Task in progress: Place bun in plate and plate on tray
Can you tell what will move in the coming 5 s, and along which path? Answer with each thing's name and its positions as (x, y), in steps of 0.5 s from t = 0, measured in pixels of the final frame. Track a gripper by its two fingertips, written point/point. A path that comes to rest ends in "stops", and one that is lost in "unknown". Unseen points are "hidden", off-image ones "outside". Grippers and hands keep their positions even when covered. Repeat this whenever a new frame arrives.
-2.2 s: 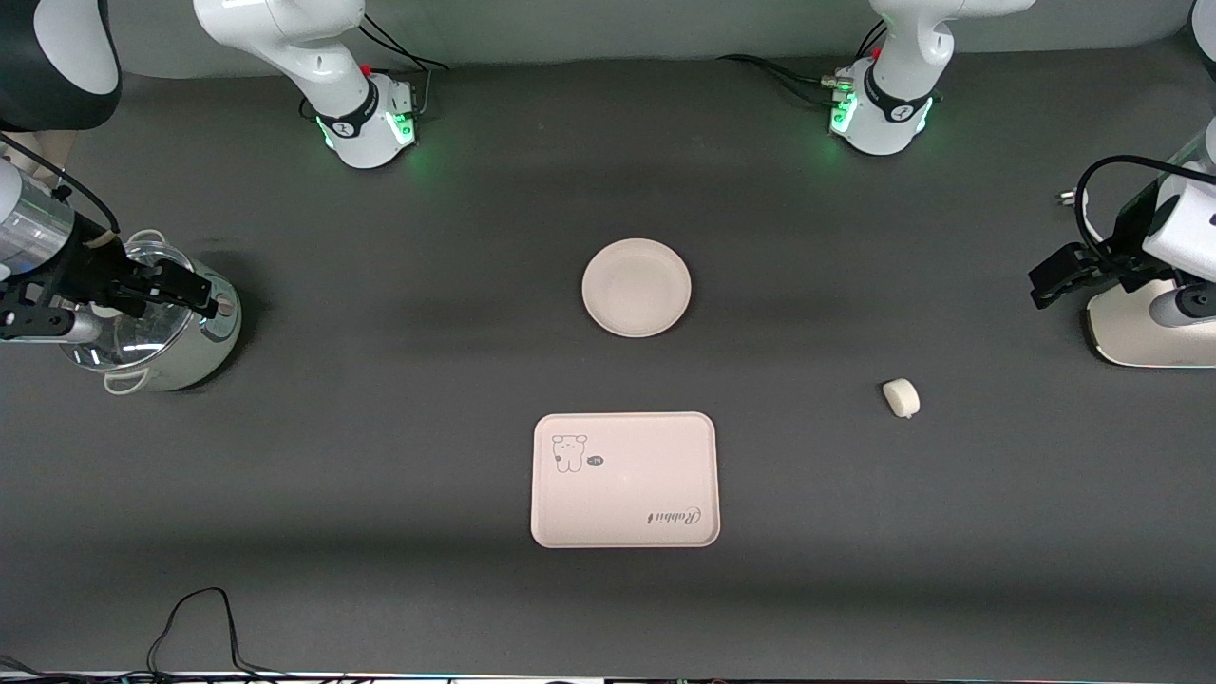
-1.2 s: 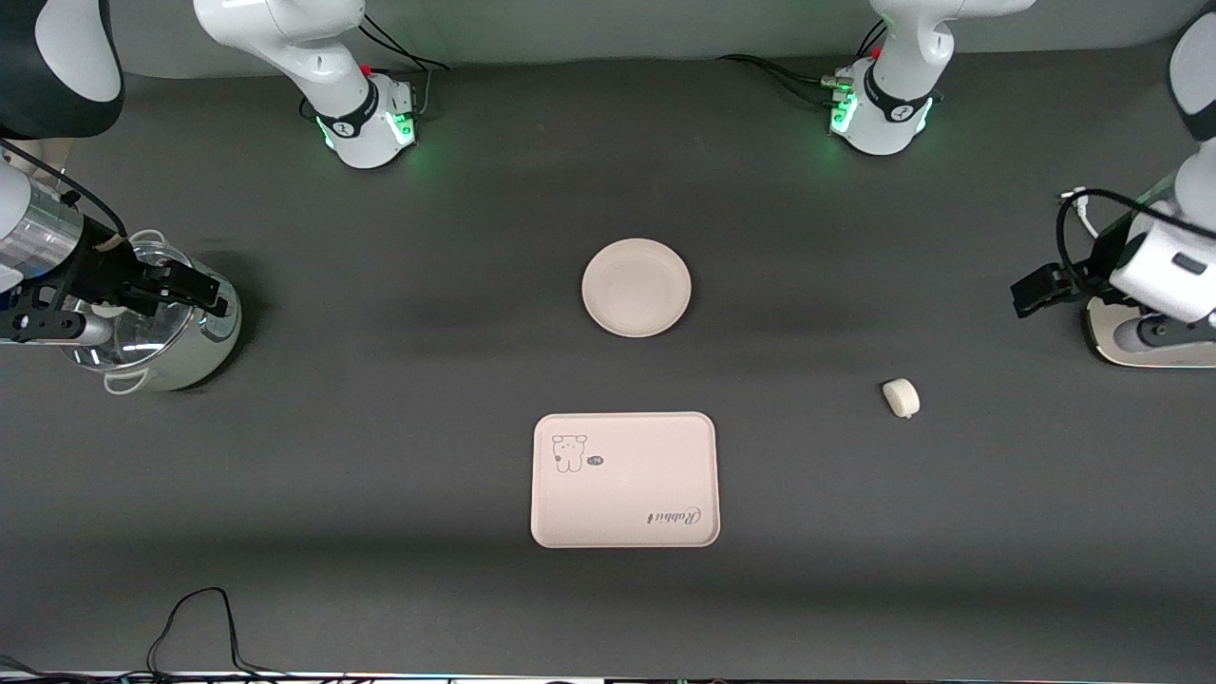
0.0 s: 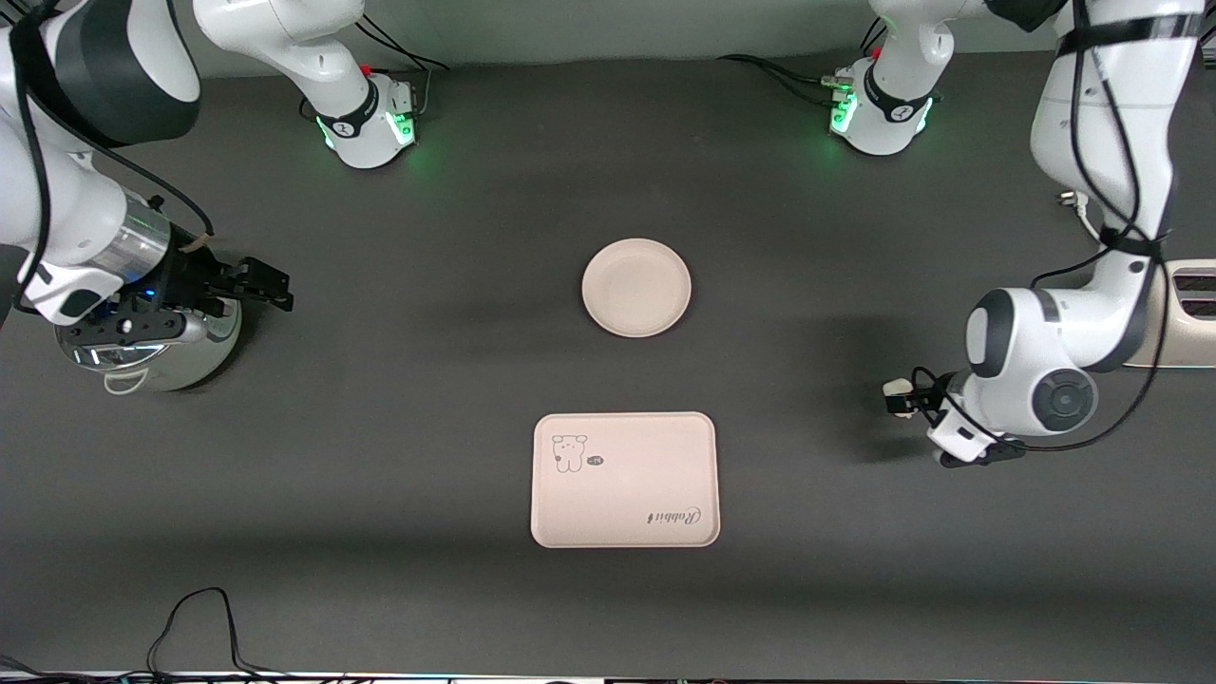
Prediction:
small white bun: (901, 397) (901, 397) (909, 395) (967, 346) (929, 270) (762, 262) hidden hidden hidden (646, 287) (646, 287)
robot's left gripper: (896, 400)/(947, 392) (868, 399)/(915, 386) (891, 400)/(912, 394) (992, 353)/(997, 352) (925, 264)/(936, 262) (695, 265)/(706, 262) (621, 280)/(631, 275) (628, 287)/(640, 282) (618, 299)/(660, 279) (737, 333)/(791, 310) (933, 379)/(993, 354)
robot's right gripper: (223, 310)/(287, 304) (237, 313)/(300, 308) (255, 309)/(318, 307) (264, 315)/(326, 313) (268, 315)/(330, 313) (269, 307)/(330, 305) (287, 311)/(349, 309) (362, 330)/(421, 331) (419, 347)/(474, 347) (486, 337)/(536, 337) (541, 307)/(587, 304)

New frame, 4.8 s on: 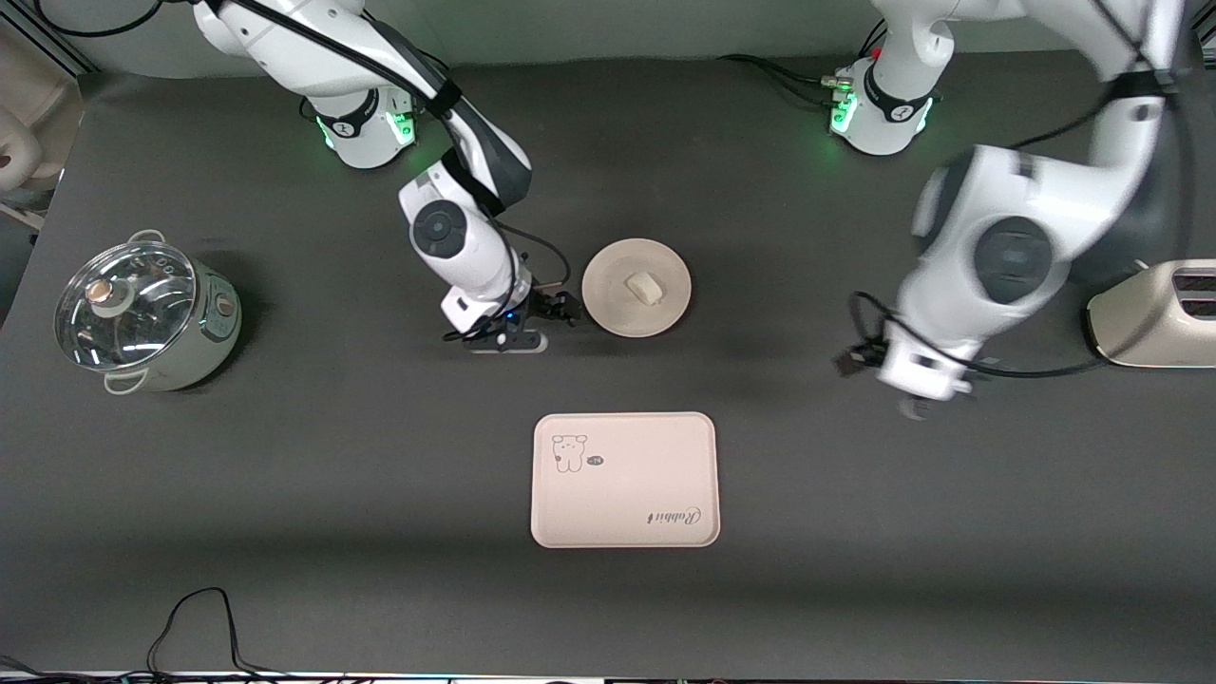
small white bun: (646, 287) (646, 287) (646, 287) (650, 289) (646, 321) (642, 352) (627, 407) (638, 479) (642, 488) stops
round beige plate: (636, 287) (636, 287) (636, 287) (640, 289) (635, 320) (630, 350) (616, 407) (626, 479) (631, 486) stops
robot's left gripper: (851, 367)/(908, 341) (1011, 373)/(1075, 349) (1050, 341)/(1123, 322) (1053, 338)/(1126, 321) (1061, 335)/(1136, 317) (1074, 314)/(1150, 295) (1071, 313)/(1148, 294) (1065, 312)/(1141, 294) stops
robot's right gripper: (523, 322)/(571, 321) (552, 297)/(597, 292) (573, 288)/(599, 285) (588, 288)/(589, 288) (594, 296)/(596, 296) (591, 326)/(593, 326) (546, 396)/(548, 396) (568, 463)/(570, 463) (574, 465)/(578, 466) (546, 470)/(583, 478) (371, 427)/(431, 432)

